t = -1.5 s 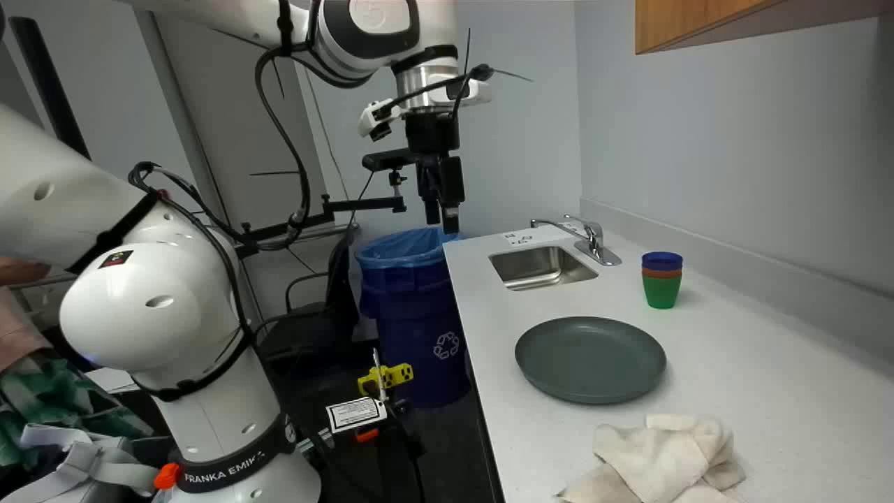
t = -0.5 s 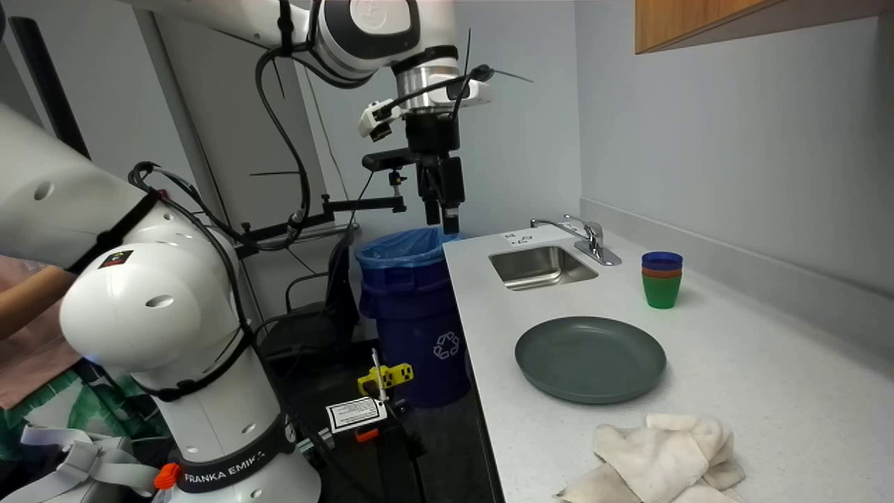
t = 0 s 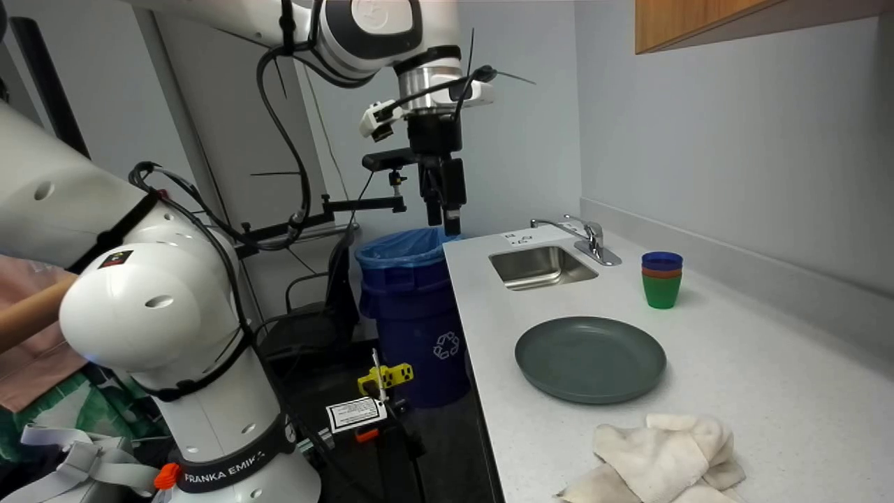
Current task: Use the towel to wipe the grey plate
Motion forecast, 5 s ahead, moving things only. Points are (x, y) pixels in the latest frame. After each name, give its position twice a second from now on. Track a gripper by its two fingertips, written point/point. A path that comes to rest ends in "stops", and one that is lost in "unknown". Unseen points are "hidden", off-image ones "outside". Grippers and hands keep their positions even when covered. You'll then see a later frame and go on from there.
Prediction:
gripper: (454, 234)/(438, 226) (465, 262)/(452, 245) (492, 286)/(479, 264) (494, 288)/(482, 265) (561, 322)/(543, 291) (629, 370)/(603, 331) (637, 397)/(610, 355) (641, 424)/(617, 377) (704, 484)/(676, 425) outside/(692, 459) (717, 495)/(707, 472)

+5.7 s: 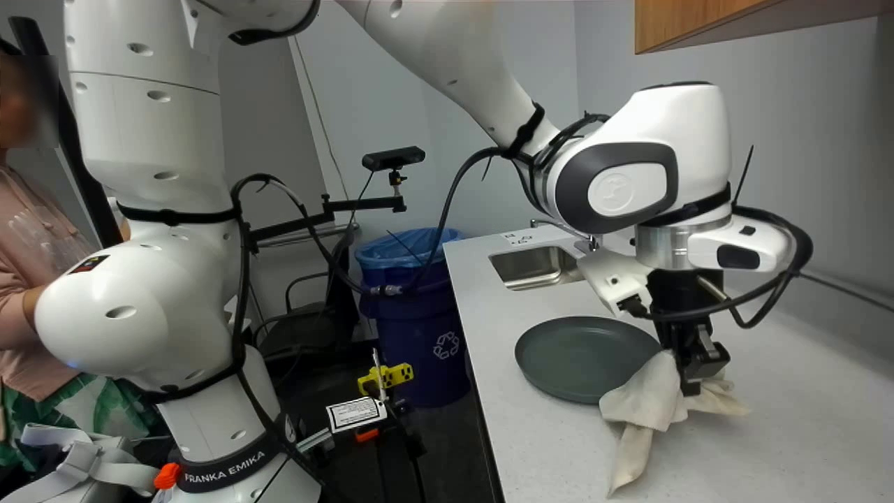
off-white towel: (662, 404) (657, 320) (617, 305) (592, 324) (579, 358) (591, 381) (583, 379) (569, 371) (555, 363) (581, 370) (613, 379)
grey plate: (590, 359) (590, 359) (590, 359) (590, 359) (590, 359) (594, 372) (595, 374) stops
gripper: (689, 394)/(686, 390) (685, 302)/(681, 299) (637, 275)/(634, 272) (611, 311)/(609, 308) (595, 364)/(592, 360) (619, 409)/(616, 405) (642, 388)/(639, 385) (601, 343)/(599, 340) (567, 353)/(565, 349) (604, 403)/(601, 400) (650, 378)/(647, 375)

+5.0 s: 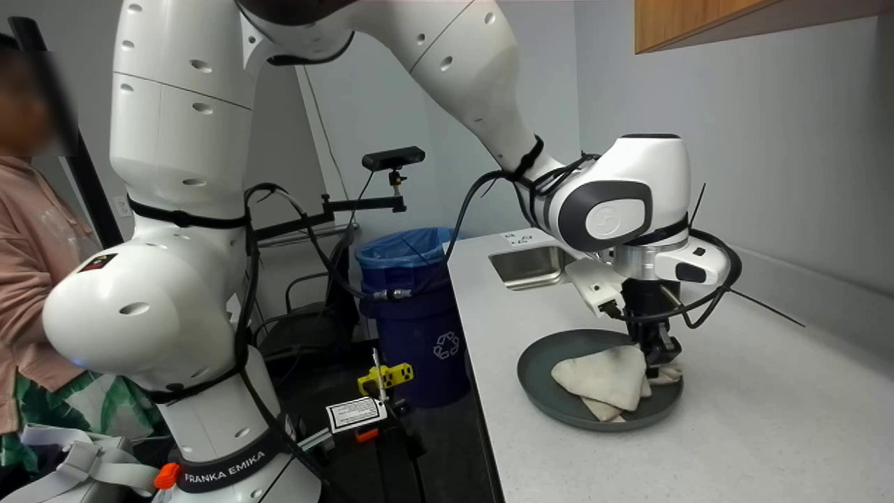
off-white towel: (613, 379) (580, 372) (555, 371) (583, 405) (606, 392) (601, 350) (585, 301) (569, 282) (585, 311) stops
grey plate: (599, 379) (598, 379) (596, 382) (594, 398) (600, 400) stops
gripper: (650, 378)/(647, 375) (605, 343)/(603, 340) (558, 366)/(556, 363) (600, 415)/(597, 411) (649, 387)/(646, 383) (624, 333)/(621, 330) (604, 273)/(602, 271) (579, 260)/(575, 257) (585, 266)/(563, 253) (593, 291)/(558, 272) (593, 303)/(557, 283)

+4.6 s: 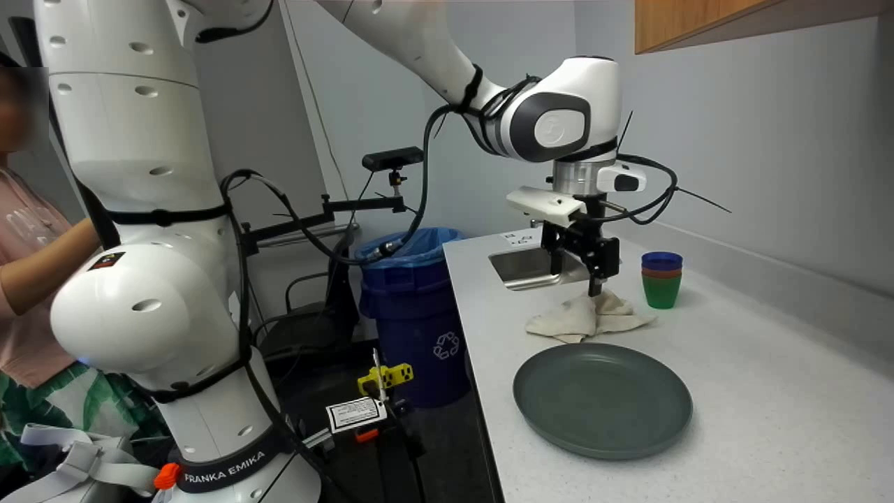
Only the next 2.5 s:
gripper: (594, 295)/(558, 276) (590, 304)/(555, 284) (581, 296)/(549, 275) (574, 288)/(545, 266) stops

